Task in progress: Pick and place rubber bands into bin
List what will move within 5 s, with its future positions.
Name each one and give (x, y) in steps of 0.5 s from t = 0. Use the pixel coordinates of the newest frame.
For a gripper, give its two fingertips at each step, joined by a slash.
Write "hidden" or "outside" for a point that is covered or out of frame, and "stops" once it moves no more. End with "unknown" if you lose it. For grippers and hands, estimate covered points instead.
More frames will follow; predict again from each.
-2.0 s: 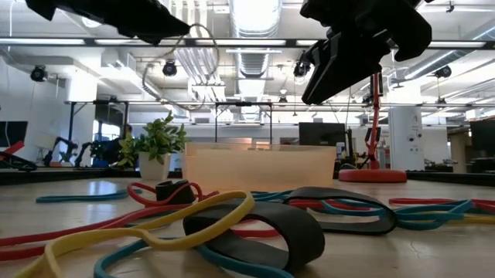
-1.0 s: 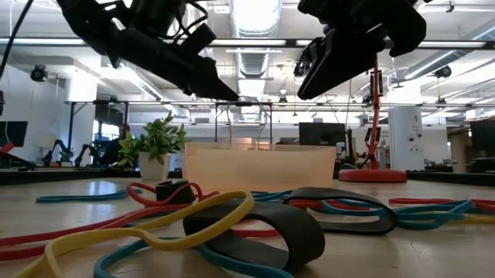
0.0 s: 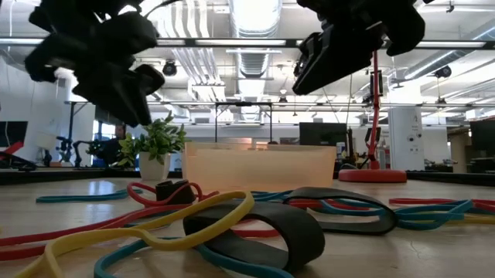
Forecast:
teal rubber band: (87, 197) (87, 197) (87, 197) (87, 197) (87, 197) (87, 197) (84, 198) (91, 188) (142, 136) (203, 93) (225, 123)
robot's left gripper: (148, 125)/(138, 124) (136, 172)/(120, 175) (135, 190)/(118, 194) (133, 190)/(114, 194) (124, 191)/(103, 193) (134, 193)/(114, 195) (121, 222)/(104, 223) (119, 199)/(119, 199) (160, 100)/(160, 100) (217, 72)/(217, 72) (228, 110)/(228, 110)

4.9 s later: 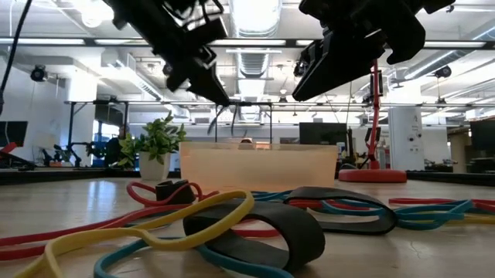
teal rubber band: (225, 119) (224, 139) hidden hidden hidden hidden hidden hidden hidden hidden hidden
robot's left gripper: (228, 104)/(228, 104) (228, 125)/(228, 126) (227, 125)/(227, 128) (209, 79)/(205, 78) (179, 20)/(171, 14) (169, 19)/(161, 14) stops
robot's right gripper: (298, 100)/(295, 100) (297, 99)/(295, 100) (299, 99)/(297, 100) (333, 71)/(327, 74) (349, 100)/(337, 108) (354, 150)/(325, 164) (334, 131)/(308, 149) (338, 215)/(309, 219) (331, 180)/(318, 184) (329, 188)/(329, 188) (341, 190)/(336, 192)

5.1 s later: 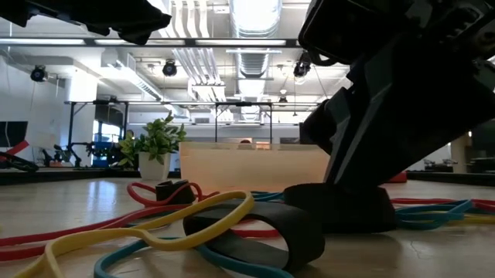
wide black rubber band: (340, 208) (345, 212) (336, 185) (286, 98) hidden hidden hidden hidden hidden hidden hidden
robot's left gripper: (171, 19)/(164, 14) (171, 19)/(164, 14) (171, 19)/(164, 14) (171, 20)/(163, 16) (169, 30)/(162, 27) (169, 33)/(162, 30) (170, 41)/(164, 40) (173, 46)/(168, 45) stops
robot's right gripper: (343, 191)/(335, 194) (356, 209)/(356, 209) (345, 176)/(345, 176) (287, 80)/(287, 80) (264, 107)/(264, 107) (264, 125)/(266, 125) (283, 123)/(279, 126) (296, 139)/(292, 142) (313, 182)/(306, 184) (308, 182)/(302, 184) (305, 204)/(301, 204)

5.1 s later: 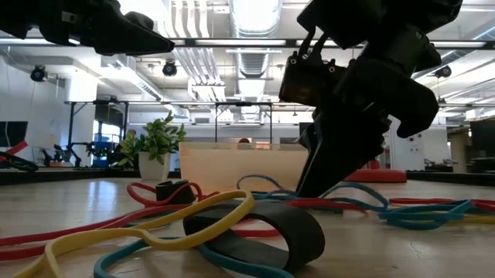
teal rubber band: (314, 194) (314, 200) (285, 150) (273, 125) (280, 128) hidden hidden hidden hidden hidden hidden
robot's left gripper: (174, 46)/(169, 44) (174, 46)/(169, 45) (175, 42)/(171, 41) (175, 44)/(170, 43) (174, 46)/(169, 45) (174, 46)/(169, 45) (174, 46)/(169, 45) (169, 77)/(159, 75) (199, 121)/(188, 122) (189, 157)/(175, 159) (188, 182)/(173, 185)
robot's right gripper: (306, 204)/(303, 204) (302, 184)/(302, 184) (279, 101)/(279, 101) (270, 93)/(270, 93) (277, 109)/(277, 109) (280, 115)/(280, 115) (275, 116)/(276, 116) (288, 121)/(285, 122) (322, 123)/(314, 126) (340, 126)/(333, 127) (343, 122)/(337, 123)

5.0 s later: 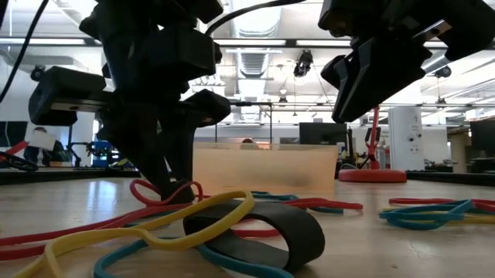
small black rubber band: (177, 192) (183, 183) (206, 130) (230, 93) (228, 124) hidden hidden hidden hidden hidden hidden
robot's left gripper: (188, 182)/(173, 185) (188, 182)/(188, 182) (212, 105)/(212, 105) (227, 93)/(227, 93) (223, 127)/(223, 128) (213, 125)/(211, 129) (205, 129)/(202, 133) (207, 128)/(205, 131) stops
robot's right gripper: (343, 122)/(337, 123) (340, 121)/(335, 123) (346, 121)/(340, 123) (339, 120)/(334, 121) (338, 121)/(333, 122) (381, 148)/(376, 148) (411, 168)/(402, 169) (448, 183)/(428, 186) (441, 219)/(424, 215) (437, 219)/(428, 217) (420, 210)/(420, 210)

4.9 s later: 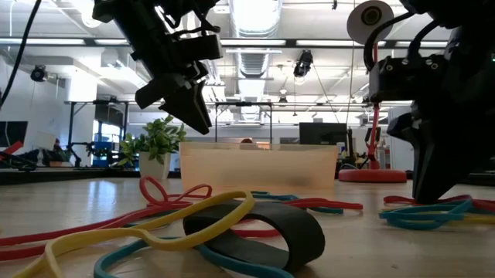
red rubber band: (443, 202) (435, 197) (435, 201) (435, 201) (435, 201) (437, 201) (438, 201) (437, 201) (436, 201) (431, 189) (425, 178)
robot's right gripper: (425, 214)/(425, 214) (390, 165)/(390, 165) (388, 145)/(387, 145) (425, 172)/(415, 171) (445, 209)/(429, 202) (471, 233)/(458, 226) (465, 231)/(463, 231) (449, 218)/(449, 218) (435, 201)/(435, 201) (423, 193)/(423, 193) (387, 154)/(387, 154)

